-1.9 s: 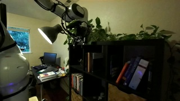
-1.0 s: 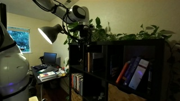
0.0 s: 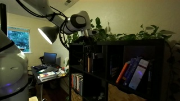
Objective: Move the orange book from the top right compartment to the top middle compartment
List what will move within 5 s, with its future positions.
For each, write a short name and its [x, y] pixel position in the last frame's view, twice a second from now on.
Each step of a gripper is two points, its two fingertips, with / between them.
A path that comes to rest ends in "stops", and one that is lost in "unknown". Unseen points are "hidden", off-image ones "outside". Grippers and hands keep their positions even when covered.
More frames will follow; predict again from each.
black robot gripper: [86, 57]/[95, 57] [91, 60]/[100, 60] [96, 64]/[104, 63] [100, 67]/[109, 66] [105, 69]/[114, 68] [111, 68]/[119, 68] [115, 68]/[123, 67] [118, 67]/[126, 67] [122, 67]/[128, 67] [122, 70]/[129, 71] [123, 71]/[129, 72]

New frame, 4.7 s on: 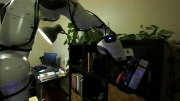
orange book: [123, 72] [123, 72] [123, 72] [122, 72] [121, 71] [120, 71] [118, 71] [115, 70] [112, 69] [111, 70] [109, 71]
black robot gripper: [123, 71]/[129, 72] [123, 71]/[129, 72] [122, 70]/[128, 72] [122, 69]/[125, 71] [121, 69]/[124, 70] [120, 69]/[123, 70] [118, 68]/[121, 69] [115, 67]/[118, 68] [111, 65]/[114, 66] [110, 66]/[113, 66] [108, 67]/[111, 68]

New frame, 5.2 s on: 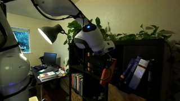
orange book: [108, 72] [101, 73] [97, 71] [93, 68] [93, 63] [97, 61] [101, 66] [103, 68] stops
black robot gripper: [107, 68]/[110, 68] [100, 69]/[103, 70] [95, 67]/[98, 68] [91, 65]/[94, 66] [92, 60]/[95, 61] [95, 59]/[98, 59] [100, 64]/[103, 64] [102, 66]/[105, 66] [102, 66]/[105, 66] [101, 66]/[106, 67] [99, 66]/[106, 67]

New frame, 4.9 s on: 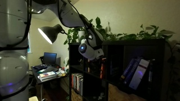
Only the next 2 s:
black robot gripper: [99, 66]/[106, 67] [97, 66]/[104, 67] [94, 74]/[101, 74] [90, 82]/[98, 82] [87, 90]/[95, 89]

